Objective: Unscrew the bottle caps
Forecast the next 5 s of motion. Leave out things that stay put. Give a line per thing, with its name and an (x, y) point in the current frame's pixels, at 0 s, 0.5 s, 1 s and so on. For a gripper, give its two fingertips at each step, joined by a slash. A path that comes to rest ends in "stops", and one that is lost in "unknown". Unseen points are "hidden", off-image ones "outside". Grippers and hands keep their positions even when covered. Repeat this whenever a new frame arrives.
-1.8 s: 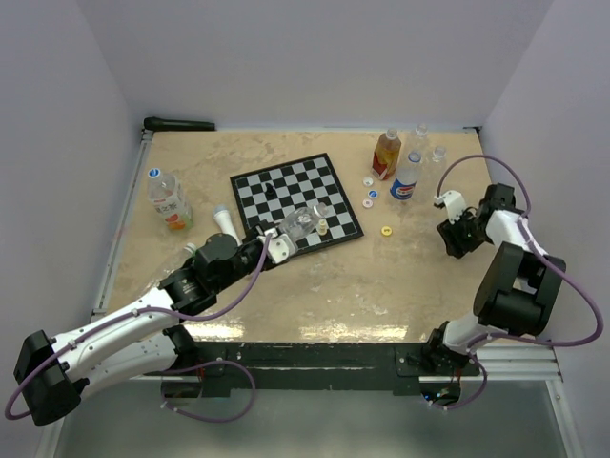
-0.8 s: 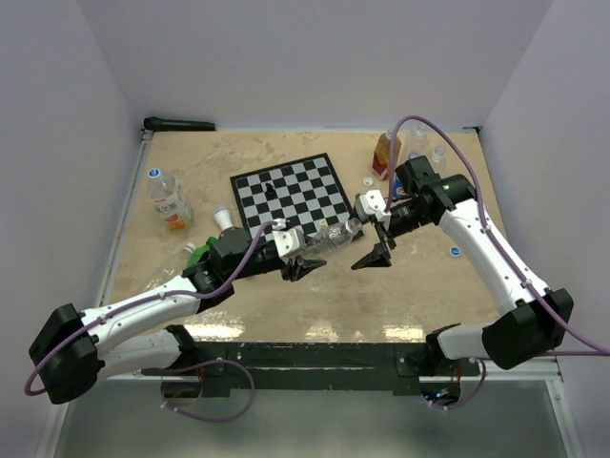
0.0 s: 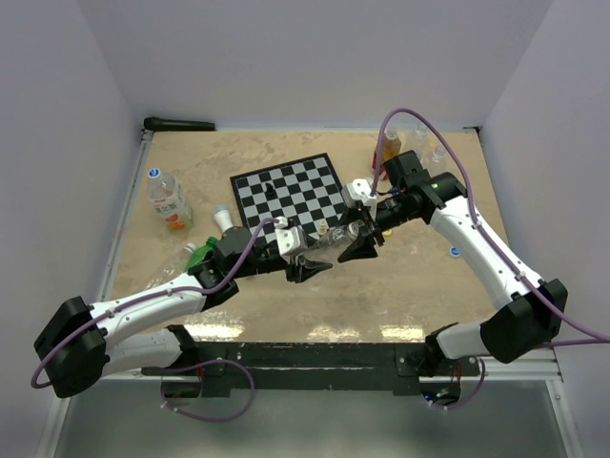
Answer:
clear empty plastic bottle: (331, 240) (327, 244) (372, 226) (420, 225) (461, 230) (484, 223) stops
robot's left gripper: (327, 245)/(332, 263) (315, 232)/(328, 268) (278, 206)/(302, 240) (271, 213)/(295, 244) stops
robot's right gripper: (337, 259)/(330, 238) (336, 257)/(330, 236) (379, 235)/(382, 217) (423, 239)/(433, 223) (457, 244)/(470, 231) (480, 228)/(495, 218) (479, 227)/(494, 218) (480, 226)/(495, 217) (479, 227)/(495, 217) (477, 228)/(497, 217) (476, 230)/(502, 214)

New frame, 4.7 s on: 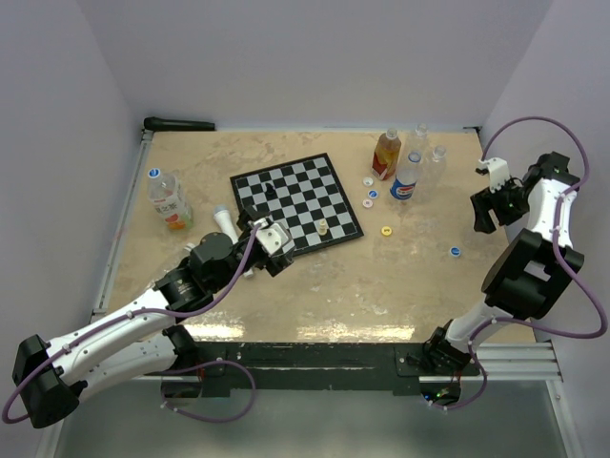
robot's left gripper: (271, 214)/(295, 245) (271, 213)/(294, 245) (270, 213)/(294, 244) (269, 213)/(294, 244) (268, 212)/(293, 243) (252, 210)/(283, 235) (224, 212)/(255, 235) (200, 216)/(232, 233) (200, 222)/(233, 233) (147, 172)/(186, 166) (134, 174)/(171, 169)
robot's right gripper: (476, 229)/(497, 216) (478, 228)/(505, 212) (498, 203)/(530, 184) (477, 180)/(508, 154) (424, 185)/(447, 152) (390, 229)/(400, 194) (383, 253)/(383, 218) (383, 257)/(383, 222) stops

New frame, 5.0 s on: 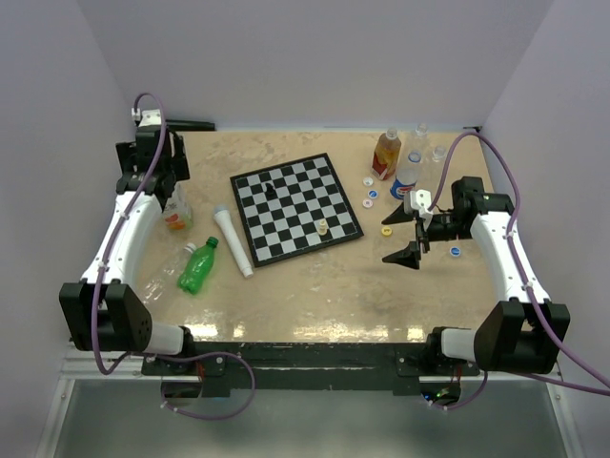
large fruit-label bottle with blue and white cap: (170, 201) (170, 201) (171, 201) (185, 179) (265, 209) (341, 247) (354, 244) (359, 244) (362, 246) (364, 253) (365, 255)
robot's left gripper: (134, 174)/(171, 169) (144, 187)/(178, 180) (154, 196)/(175, 192) (159, 172)/(184, 169) (264, 191)/(281, 207) (332, 231)/(339, 254) (345, 225)/(352, 250) (345, 224)/(353, 248) (307, 208)/(323, 245) (316, 223)/(323, 260) (326, 235)/(327, 259)
robot's right gripper: (383, 258)/(382, 223) (383, 259)/(382, 223) (383, 259)/(382, 223) (382, 260)/(382, 224) (379, 266)/(376, 230) (367, 269)/(362, 232) (350, 269)/(347, 236) (350, 265)/(348, 244) (357, 265)/(354, 241) (360, 274)/(355, 250) (362, 274)/(357, 250)

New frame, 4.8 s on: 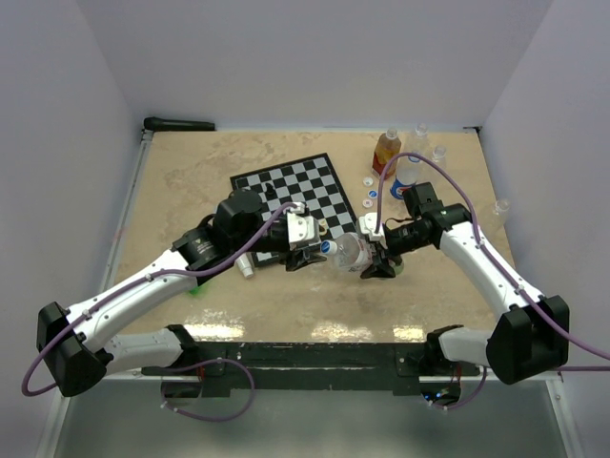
robot's left gripper: (324, 231)/(327, 258) (331, 238)/(332, 259) (331, 241)/(332, 254) (322, 239)/(329, 243) (320, 240)/(328, 241) (294, 225)/(320, 238) (287, 229)/(300, 268) (307, 229)/(313, 268) (327, 240)/(328, 261) (329, 241)/(330, 258) (330, 245)/(331, 252)

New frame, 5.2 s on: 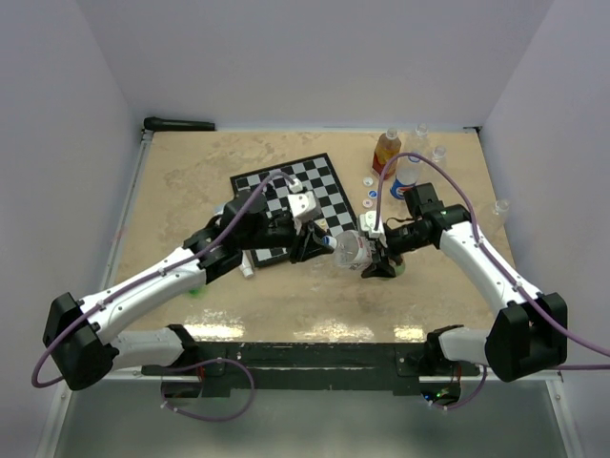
robot's left gripper: (329, 238)/(332, 247) (321, 240)/(329, 241) (297, 221)/(323, 239) (288, 220)/(300, 261) (309, 218)/(316, 261) (316, 218)/(321, 260) (317, 217)/(321, 260) (319, 220)/(323, 262) (326, 222)/(328, 259) (328, 233)/(328, 257) (329, 241)/(329, 254)

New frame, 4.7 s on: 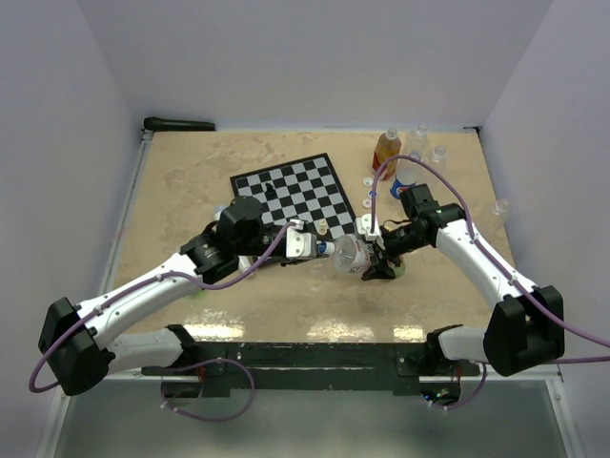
robot's left gripper: (328, 241)/(328, 253) (327, 237)/(329, 248) (322, 240)/(329, 244) (306, 218)/(328, 239) (284, 202)/(304, 241) (295, 211)/(307, 254) (307, 218)/(313, 260) (315, 222)/(318, 263) (326, 234)/(325, 261) (328, 246)/(328, 255) (321, 241)/(327, 246)

